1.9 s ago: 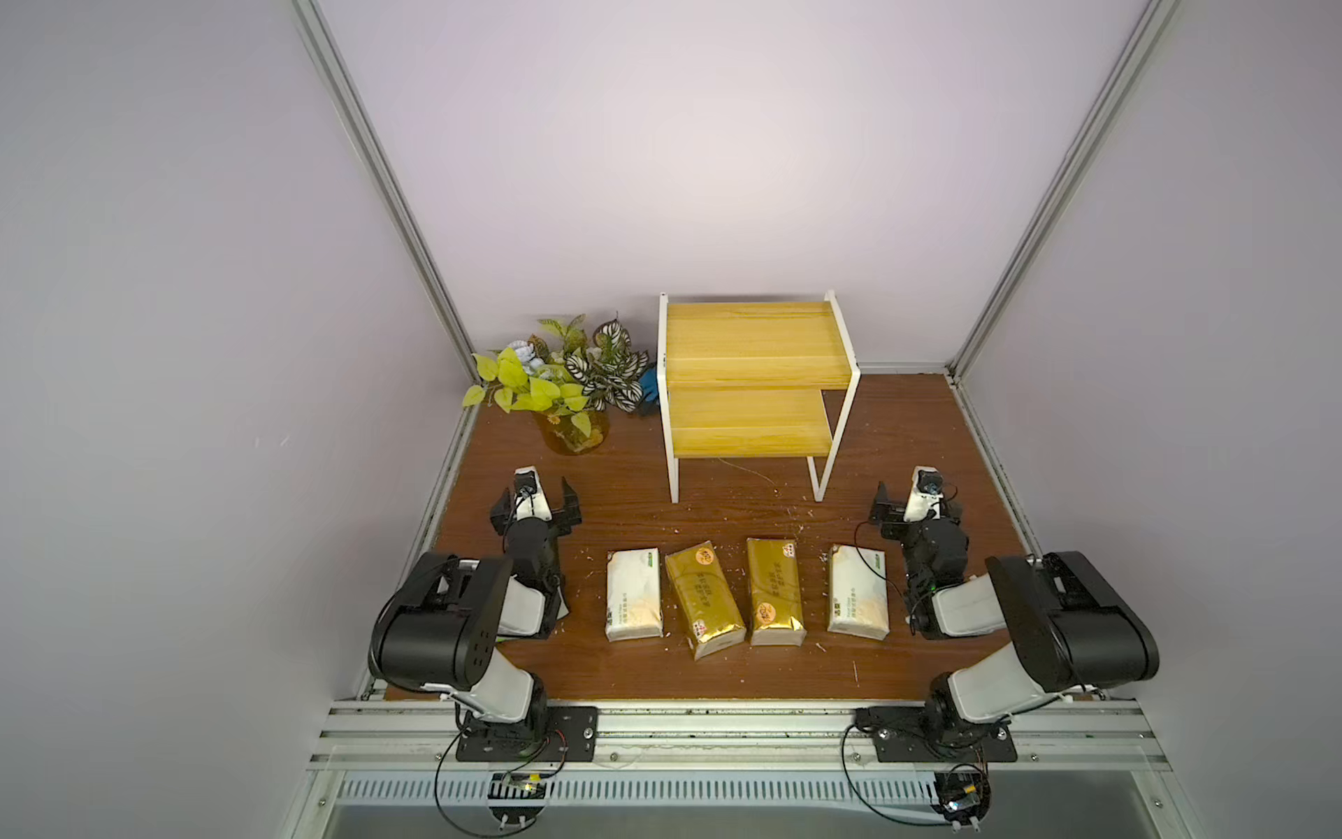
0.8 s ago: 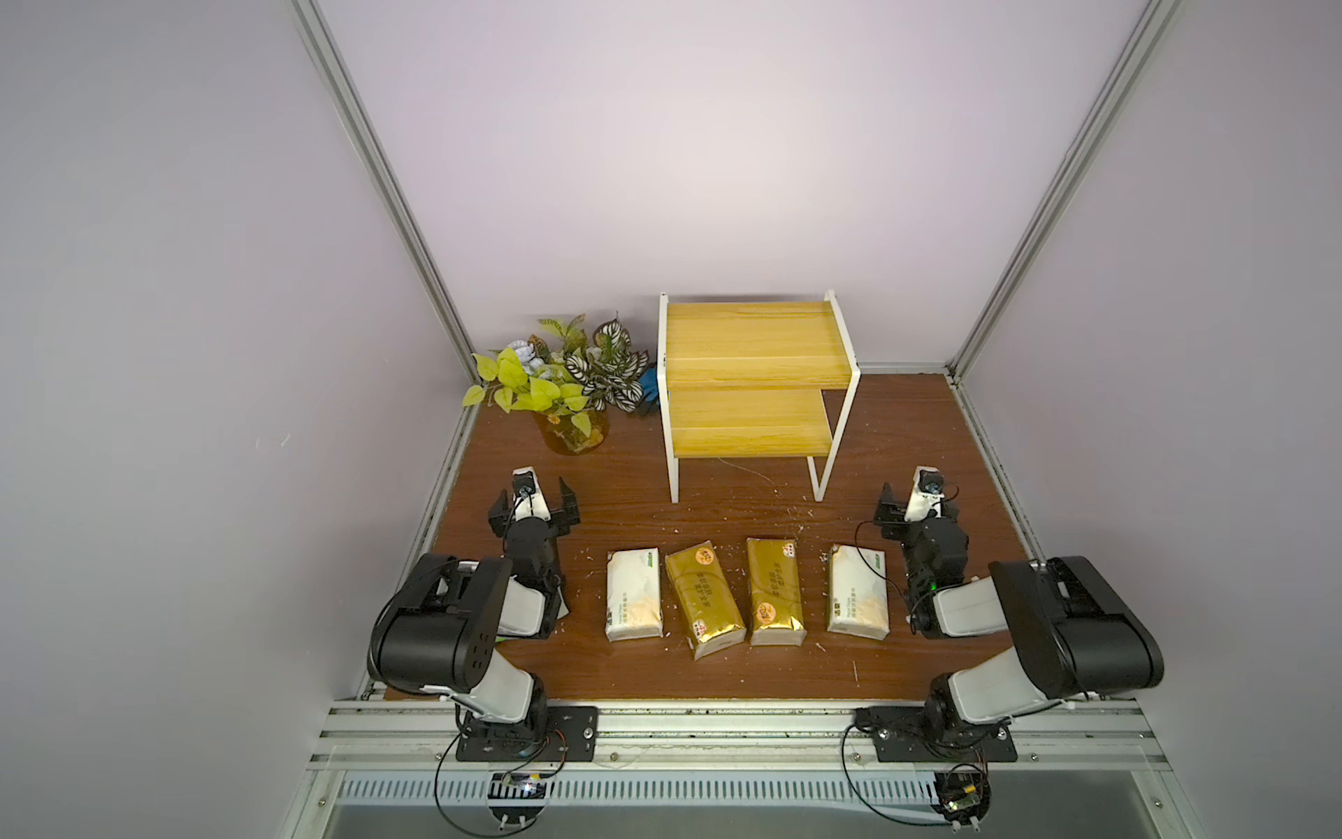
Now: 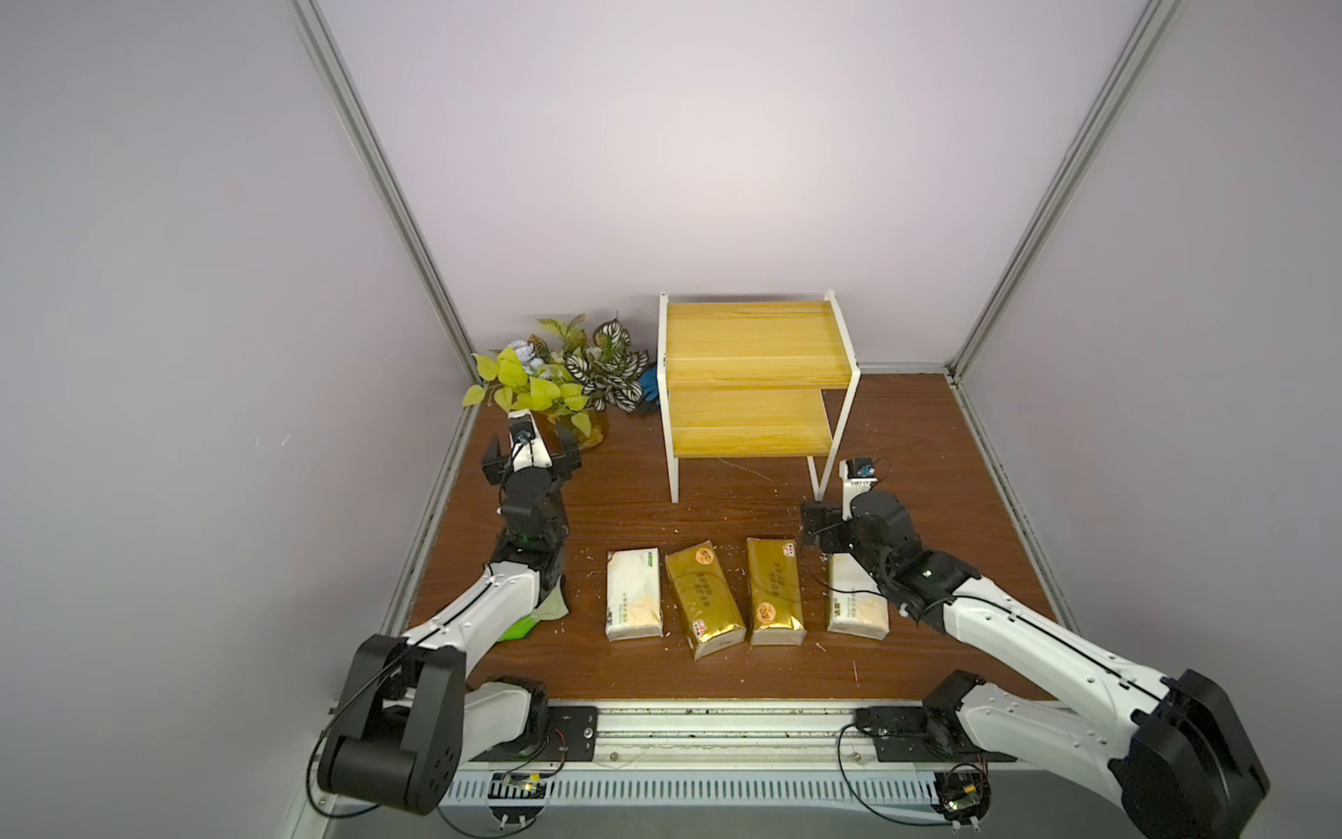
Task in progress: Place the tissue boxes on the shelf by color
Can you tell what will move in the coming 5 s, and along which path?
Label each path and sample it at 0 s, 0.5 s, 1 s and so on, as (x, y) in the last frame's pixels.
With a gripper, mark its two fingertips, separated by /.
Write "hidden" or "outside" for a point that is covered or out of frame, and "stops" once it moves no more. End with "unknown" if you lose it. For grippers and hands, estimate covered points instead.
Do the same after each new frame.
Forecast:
gold tissue pack: (774, 589) (774, 589) (774, 589) (774, 589) (772, 588) (773, 583) (771, 562) (780, 486) (783, 433) (782, 411) (785, 406)
robot's left gripper: (502, 433)/(559, 419) (605, 469)/(661, 470) (602, 484)/(657, 485) (609, 489)/(663, 493) (611, 492)/(664, 496) stops
robot's right gripper: (801, 507)/(852, 505) (773, 548)/(826, 544) (745, 598)/(798, 589) (747, 611)/(801, 602) (756, 626)/(810, 619) (768, 624)/(809, 621) (783, 608)/(796, 607) (769, 522)/(787, 522) (780, 458)/(798, 458) (786, 438)/(804, 439) (773, 429)/(817, 433)

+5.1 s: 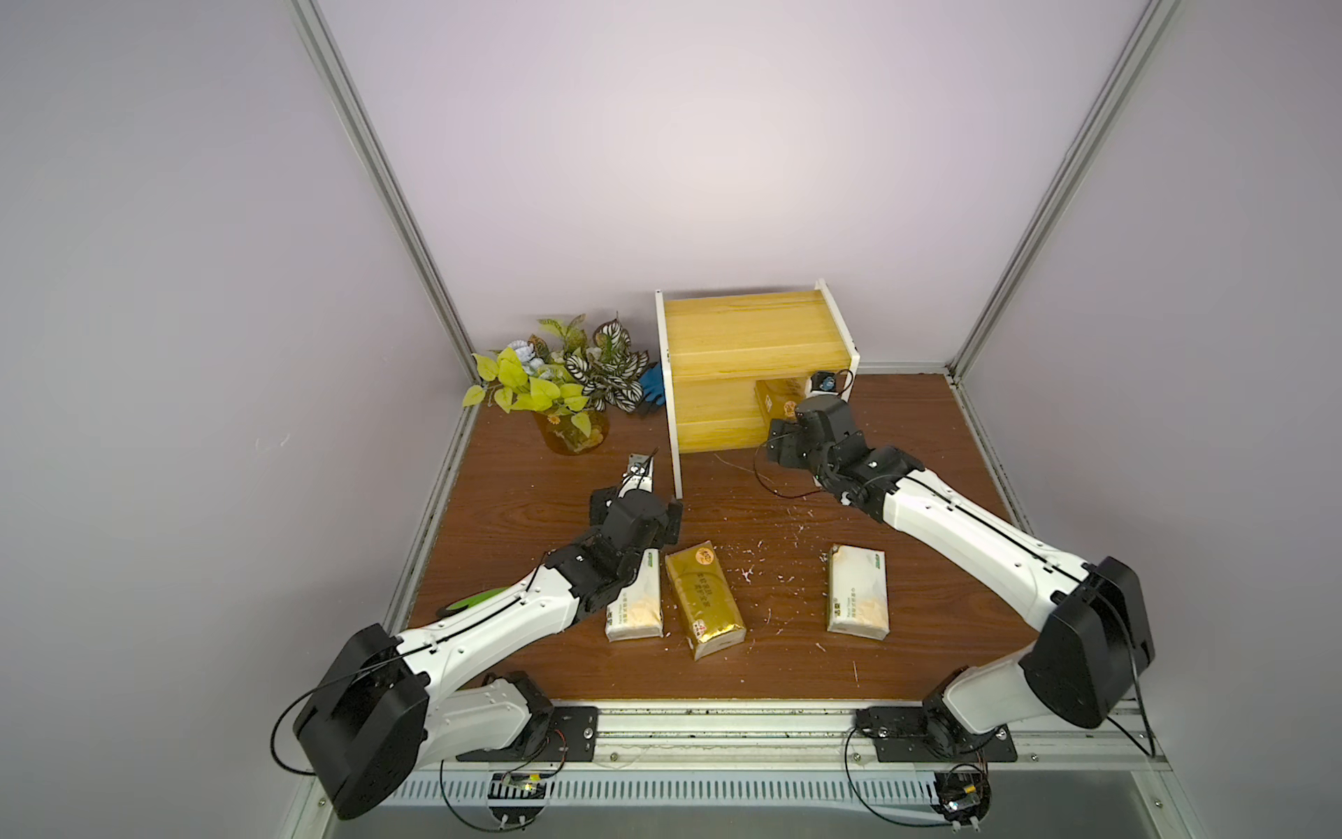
robot's left gripper: (619, 490)/(672, 497) (621, 494)/(673, 502) (641, 535)/(694, 544) (687, 577)/(743, 576) (696, 618)/(756, 615) (681, 628)/(739, 613) (682, 631)/(739, 617) (690, 626)/(746, 613) (696, 631)/(751, 618) (684, 636)/(725, 623) (692, 628)/(749, 615)
robot's right gripper: (775, 428)/(822, 432) (791, 459)/(841, 465) (785, 499)/(835, 504) (787, 511)/(840, 506) (787, 534)/(836, 525) (786, 538)/(833, 529) (786, 537)/(833, 527) (786, 540)/(833, 530) stops

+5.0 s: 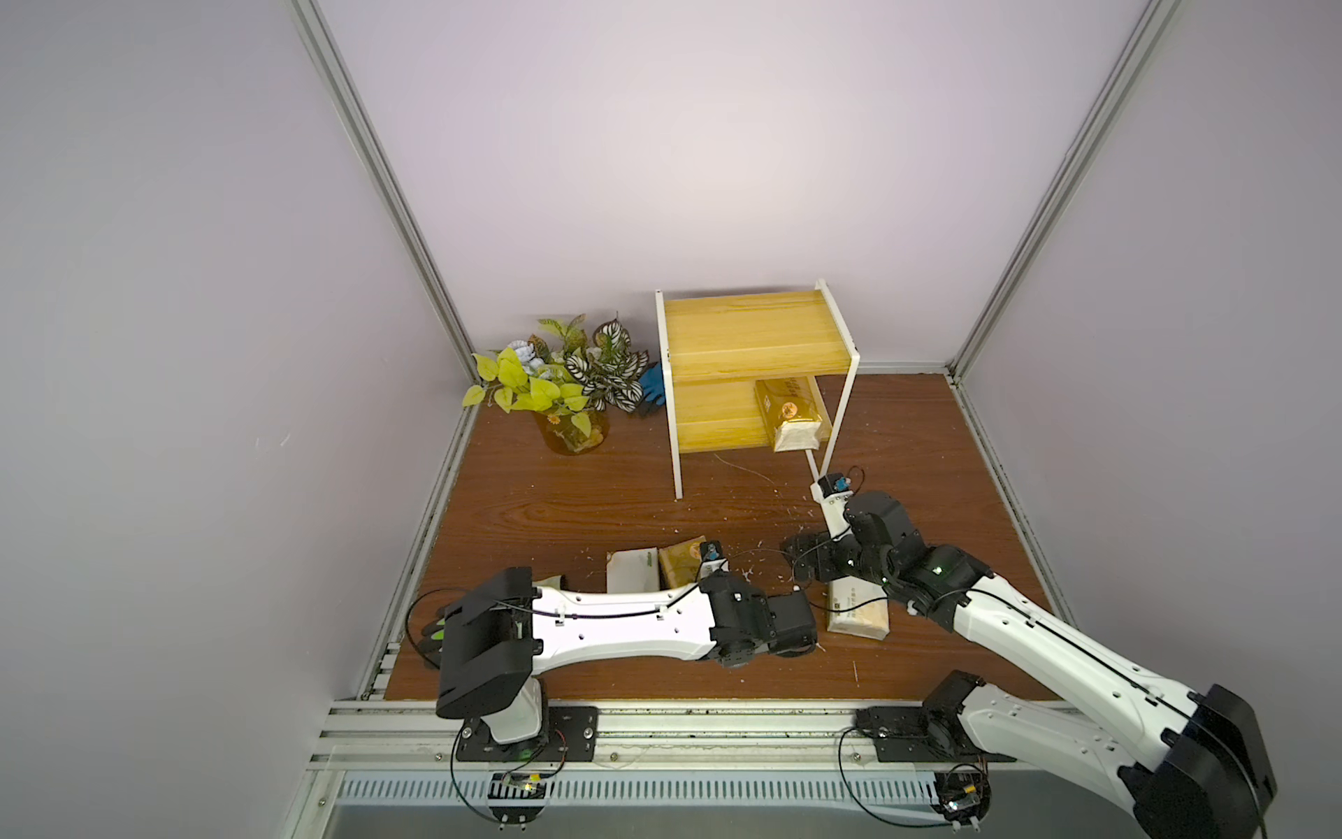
gold tissue pack: (702, 589) (698, 591) (698, 591) (698, 591) (698, 589) (698, 589) (695, 588) (709, 558) (734, 510) (738, 459) (731, 427)
robot's left gripper: (692, 628)/(749, 615) (677, 638)/(734, 621) (683, 631)/(740, 613) (673, 635)/(729, 616) (679, 632)/(734, 616) (678, 633)/(731, 616) (672, 637)/(723, 621) (694, 627)/(716, 623) (749, 562)/(773, 561) (720, 507)/(743, 507) (714, 462)/(736, 462)
robot's right gripper: (782, 546)/(826, 535) (782, 547)/(825, 536) (781, 547)/(825, 536) (781, 548)/(824, 536) (781, 550)/(825, 539) (783, 552)/(826, 541) (783, 552)/(826, 540) (786, 550)/(827, 539) (788, 539)/(831, 529) (790, 511)/(837, 502) (798, 508)/(847, 499)

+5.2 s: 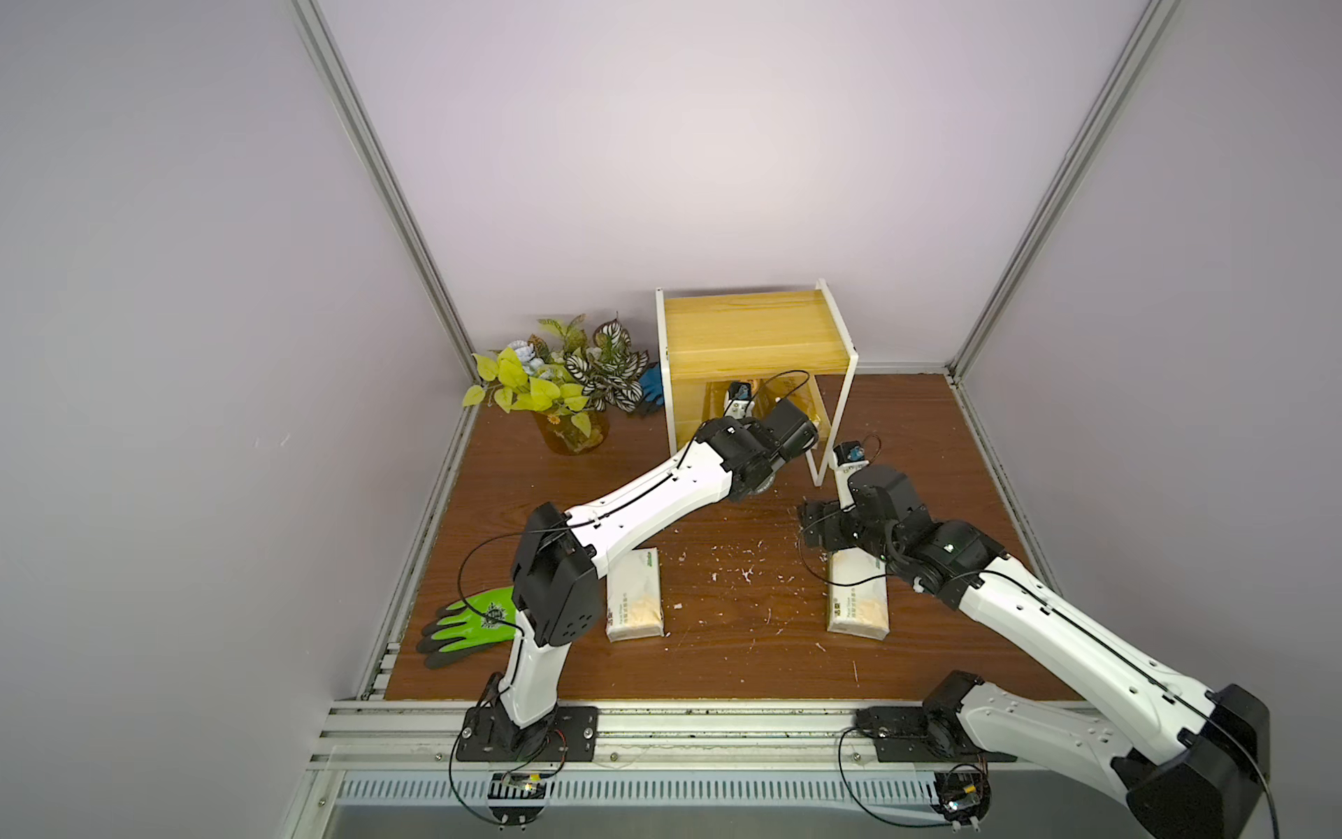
robot's left gripper: (715, 452)/(738, 452) (711, 442)/(742, 441) (696, 435)/(746, 432) (691, 436)/(742, 433) (683, 445)/(736, 445) (687, 468)/(741, 470) (715, 469)/(715, 469) (714, 459)/(714, 459) (710, 441)/(710, 441) (700, 439)/(738, 442) (675, 462)/(729, 469)
robot's right gripper: (800, 509)/(849, 501) (803, 515)/(851, 507) (805, 517)/(854, 509) (806, 524)/(855, 516) (806, 524)/(854, 516) (804, 524)/(852, 517) (804, 529)/(851, 522) (803, 529)/(849, 522) (806, 528)/(854, 522) (821, 541)/(875, 538) (839, 576)/(896, 582)

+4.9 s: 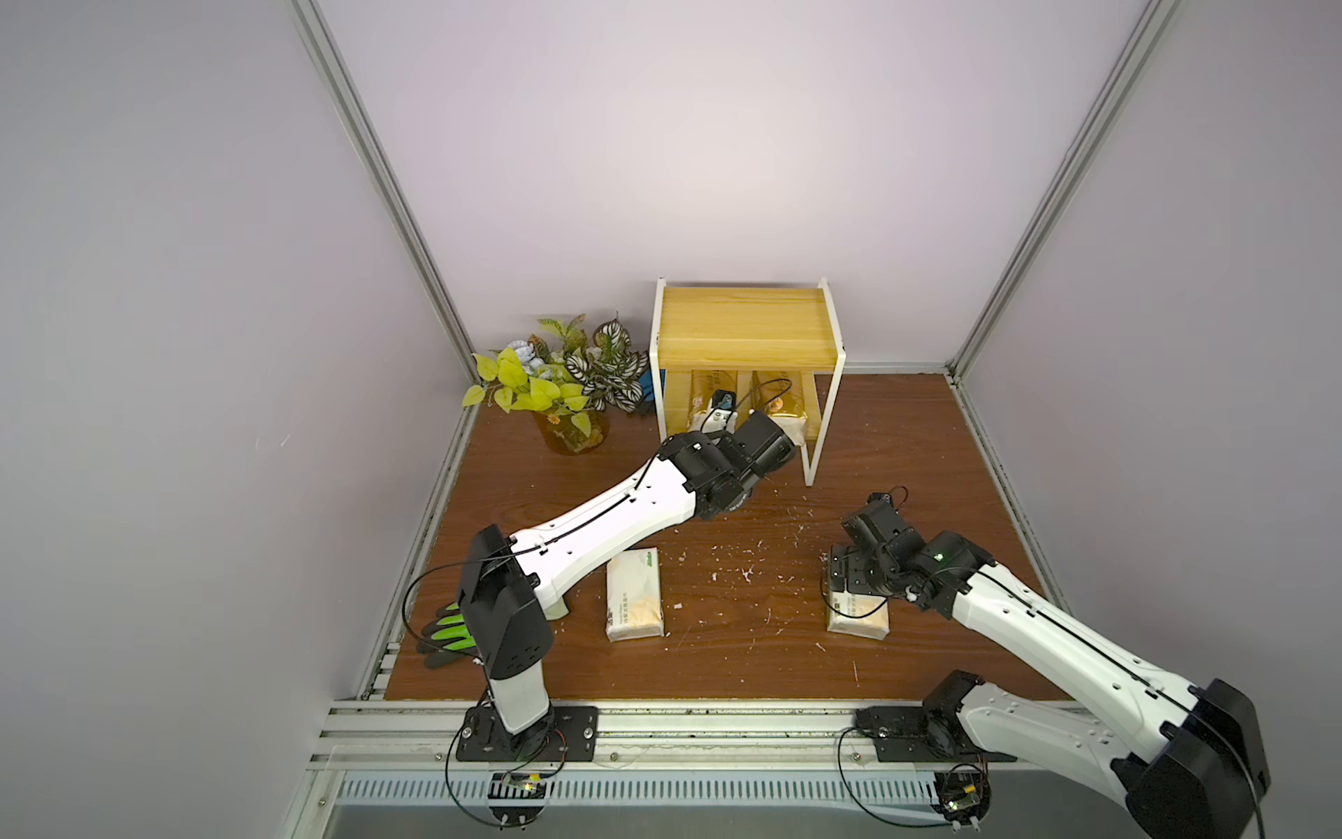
white tissue pack: (858, 591) (856, 591) (854, 590) (855, 589) (858, 575) (851, 492) (826, 365) (799, 302) (791, 304) (784, 316) (782, 322)
robot's left gripper: (678, 458)/(732, 464) (671, 468)/(725, 476) (667, 472)/(721, 480) (668, 472)/(722, 479) (670, 471)/(724, 478) (669, 472)/(724, 479) (655, 492)/(708, 498) (641, 498)/(697, 500) (641, 501)/(696, 502) (641, 502)/(697, 503) (619, 523)/(676, 520)
robot's right gripper: (839, 567)/(896, 573) (834, 601)/(888, 611) (826, 599)/(880, 610) (825, 602)/(878, 611) (841, 613)/(875, 620) (830, 509)/(865, 515) (793, 374)/(831, 373) (778, 331)/(813, 332) (768, 331)/(812, 332) (770, 323)/(826, 323) (818, 374)/(878, 379)

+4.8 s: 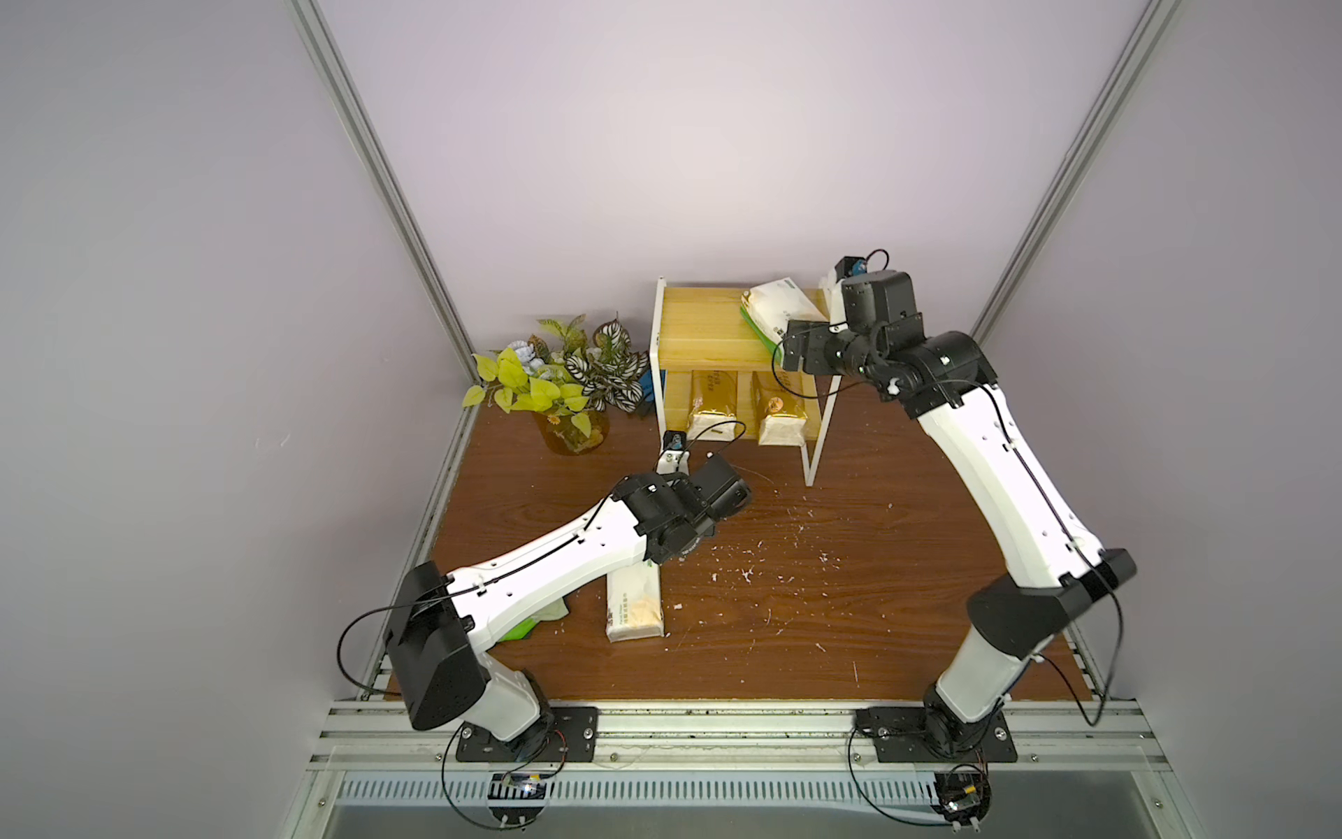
white tissue pack: (633, 594) (633, 594) (633, 594) (633, 594) (633, 594) (636, 590) (652, 553) (696, 461) (716, 382) (718, 343) (713, 336)
robot's left gripper: (638, 502)/(694, 502) (610, 549)/(666, 545) (594, 593)/(650, 584) (595, 611)/(651, 600) (607, 615)/(661, 603) (613, 625)/(664, 615) (635, 603)/(657, 600) (688, 490)/(713, 492) (703, 398)/(731, 400) (691, 369)/(718, 369) (701, 370)/(726, 371)
robot's right gripper: (788, 339)/(846, 341) (831, 393)/(891, 399) (816, 397)/(874, 401) (819, 409)/(877, 413) (822, 407)/(880, 412) (824, 410)/(882, 414) (826, 413)/(884, 417) (826, 412)/(885, 417) (833, 413)/(892, 418) (848, 420)/(909, 427) (866, 423)/(929, 433)

